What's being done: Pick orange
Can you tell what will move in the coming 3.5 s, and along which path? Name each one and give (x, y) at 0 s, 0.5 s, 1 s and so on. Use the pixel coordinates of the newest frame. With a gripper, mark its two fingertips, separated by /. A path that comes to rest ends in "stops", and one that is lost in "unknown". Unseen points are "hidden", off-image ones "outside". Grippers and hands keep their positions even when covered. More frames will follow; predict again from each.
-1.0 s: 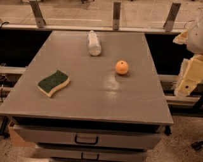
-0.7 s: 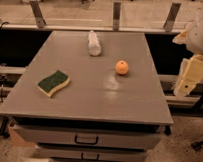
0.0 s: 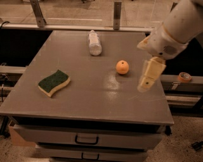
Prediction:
orange: (122, 67) (122, 67) (122, 67) (122, 67) (122, 68) (123, 65) (125, 58) (128, 47)
robot gripper: (141, 90)/(138, 47) (126, 86)/(125, 49) (120, 83)/(120, 51) (116, 80)/(117, 54) (114, 75)/(115, 59) (113, 68)/(114, 59) (115, 59)/(115, 52) (119, 46)/(117, 39)

